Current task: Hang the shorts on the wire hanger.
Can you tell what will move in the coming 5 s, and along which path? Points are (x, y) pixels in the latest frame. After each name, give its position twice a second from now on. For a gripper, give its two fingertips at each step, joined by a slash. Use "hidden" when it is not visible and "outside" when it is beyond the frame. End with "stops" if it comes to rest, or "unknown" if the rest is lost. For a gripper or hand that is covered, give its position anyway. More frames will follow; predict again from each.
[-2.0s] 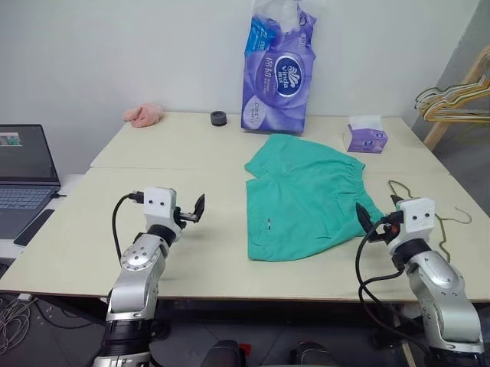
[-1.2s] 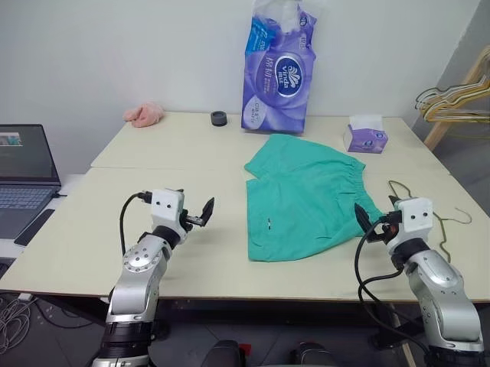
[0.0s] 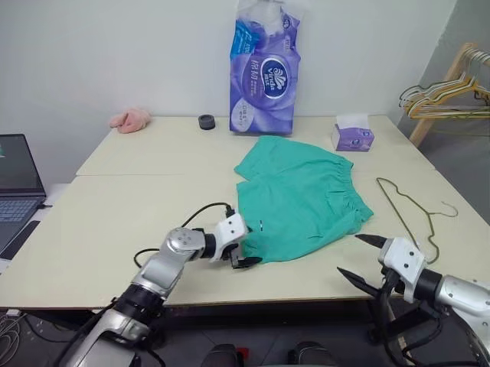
teal green shorts: (295, 199) (291, 195) (289, 189) (287, 184) (273, 191) (259, 237) (264, 252) (265, 258) (269, 254) (265, 255) (262, 255)
olive green wire hanger: (416, 215) (408, 210) (407, 209) (406, 209) (406, 209) (406, 209) (406, 209) (406, 209) (407, 208) (403, 206) (398, 204)
left gripper: (252, 231)/(263, 259) (263, 242)/(265, 245) (256, 225)/(259, 230) (247, 213)/(250, 218) (228, 238)/(229, 242) (200, 315)/(201, 323) (199, 335)/(198, 347) (216, 317)/(211, 344) (251, 247)/(254, 285) (261, 234)/(264, 271) (270, 220)/(273, 257)
right gripper: (337, 268)/(354, 236) (349, 255)/(365, 222) (345, 231)/(352, 210) (341, 209)/(341, 206) (322, 203)/(322, 200) (336, 261)/(336, 258) (348, 289)/(345, 281) (355, 289)/(348, 265) (364, 231)/(371, 204) (386, 233)/(391, 218) (408, 235)/(410, 231)

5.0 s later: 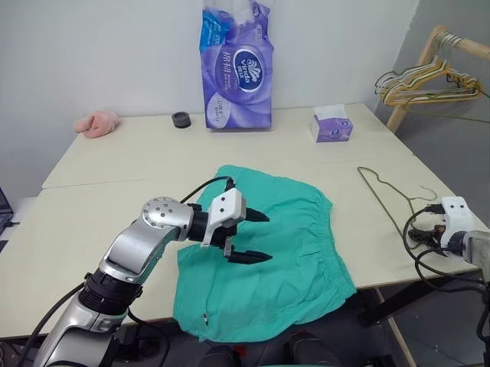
olive green wire hanger: (398, 204) (384, 187) (366, 167) (314, 176) (281, 182) (279, 183) (274, 184) (282, 209) (286, 213) (288, 220) (295, 219)
left gripper: (270, 220)/(273, 257) (257, 191)/(267, 221) (240, 154)/(257, 176) (236, 181)/(250, 204) (236, 203)/(245, 223) (239, 213)/(244, 224) (238, 218)/(240, 222) (238, 228)/(240, 232) (241, 230)/(243, 235) (243, 232)/(245, 239) (242, 216)/(245, 230)
right gripper: (408, 235)/(410, 231) (408, 222)/(410, 218) (407, 205)/(409, 201) (362, 188)/(362, 184) (332, 180)/(333, 174) (328, 187)/(330, 174) (330, 197)/(334, 175) (329, 222)/(335, 200) (325, 246)/(330, 214) (327, 240)/(329, 232) (332, 247)/(333, 243)

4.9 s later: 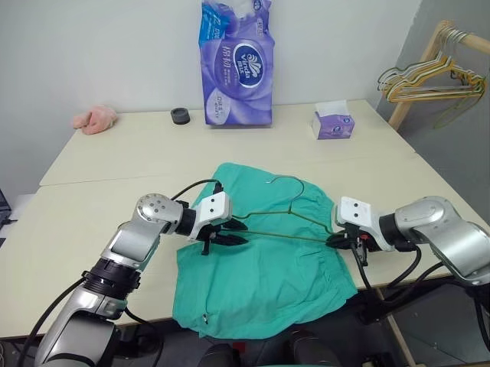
teal green shorts: (262, 255) (262, 255) (262, 255) (262, 255) (262, 255) (262, 255) (262, 255) (260, 252) (257, 250) (254, 255) (250, 260)
olive green wire hanger: (287, 220) (328, 214) (358, 237) (387, 259) (389, 254) (376, 249) (361, 232) (341, 215) (327, 193) (302, 203) (277, 213)
left gripper: (248, 229)/(249, 242) (217, 167)/(227, 184) (226, 191)/(232, 210) (235, 215)/(237, 235) (234, 219)/(236, 239) (231, 216)/(233, 236) (230, 216)/(233, 235) (232, 201)/(237, 221) (238, 158)/(249, 182) (239, 178)/(247, 205) (239, 197)/(246, 228)
right gripper: (325, 244)/(326, 240) (357, 258)/(358, 255) (374, 286)/(376, 282) (391, 313)/(393, 310) (394, 310)/(397, 306) (383, 306)/(386, 302) (373, 281)/(375, 278) (353, 262)/(356, 259) (347, 238)/(349, 235) (336, 242)/(338, 238) (325, 245)/(327, 241)

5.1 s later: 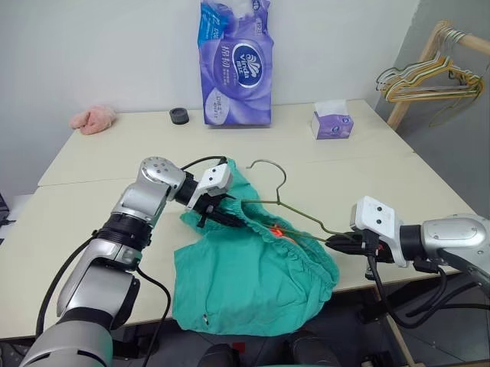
teal green shorts: (250, 260) (250, 261) (247, 261) (244, 259) (253, 261) (262, 263) (272, 265) (275, 265) (275, 267) (277, 269) (279, 271)
olive green wire hanger: (276, 214) (276, 212) (271, 202) (273, 200) (271, 207) (269, 214) (266, 228) (266, 228) (266, 222) (266, 226) (266, 231)
left gripper: (237, 199)/(247, 225) (241, 218)/(247, 226) (239, 214)/(243, 220) (240, 213)/(245, 219) (236, 220)/(240, 226) (231, 227)/(234, 233) (227, 237)/(230, 242) (230, 235)/(233, 241) (229, 235)/(232, 241) (228, 238)/(231, 243) (228, 240)/(231, 246)
right gripper: (325, 244)/(327, 240) (354, 254)/(357, 230) (332, 287)/(351, 267) (309, 280)/(329, 266) (323, 272)/(337, 263) (337, 265)/(344, 260) (349, 262)/(352, 260) (354, 266)/(357, 263) (353, 268)/(356, 265) (355, 270)/(358, 267) (356, 273)/(360, 269)

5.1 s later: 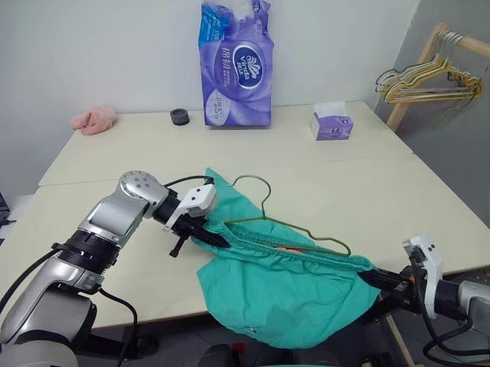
teal green shorts: (279, 271) (279, 268) (279, 264) (287, 255) (296, 247) (298, 243) stops
olive green wire hanger: (266, 232) (267, 230) (269, 228) (279, 221) (290, 216) (297, 214) (298, 214) (294, 215) (287, 215) stops
left gripper: (227, 241)/(230, 246) (229, 241)/(232, 246) (230, 240)/(233, 246) (241, 235)/(245, 240) (254, 230)/(257, 235) (260, 228)/(264, 232) (262, 228)/(265, 232) (259, 228)/(262, 232) (253, 219)/(257, 229) (242, 205)/(247, 225) (228, 205)/(235, 224)
right gripper: (357, 273)/(360, 270) (353, 264)/(356, 260) (350, 252)/(353, 249) (346, 235)/(349, 227) (339, 229)/(341, 212) (341, 233)/(346, 204) (343, 233)/(348, 211) (338, 232)/(339, 222) (335, 231)/(336, 227) stops

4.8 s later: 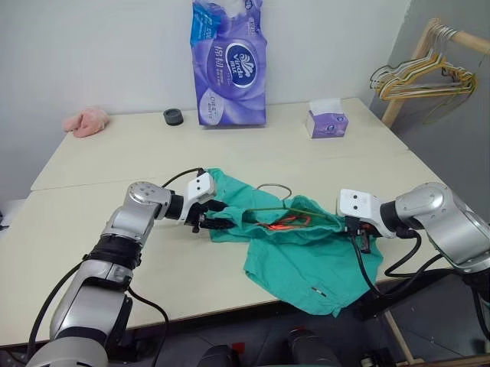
teal green shorts: (297, 242) (297, 242) (297, 243) (298, 243) (298, 243) (297, 239) (302, 219) (352, 218) (435, 211) (480, 211) (488, 217)
olive green wire hanger: (284, 214) (286, 213) (287, 213) (287, 213) (288, 213) (290, 201) (329, 158) (407, 159) hidden hidden hidden
left gripper: (228, 206)/(235, 225) (227, 204)/(235, 224) (226, 203)/(232, 220) (226, 203)/(230, 215) (226, 202)/(227, 212) (218, 191)/(227, 208) (237, 170)/(246, 187) (287, 149)/(296, 172) (357, 152)/(364, 183) (400, 153)/(406, 189) (425, 151)/(432, 190)
right gripper: (336, 232)/(337, 228) (338, 233)/(338, 229) (339, 235)/(340, 230) (341, 237)/(342, 232) (342, 239)/(343, 234) (336, 235)/(338, 231) (344, 218)/(348, 215) (395, 225)/(399, 223) outside outside outside

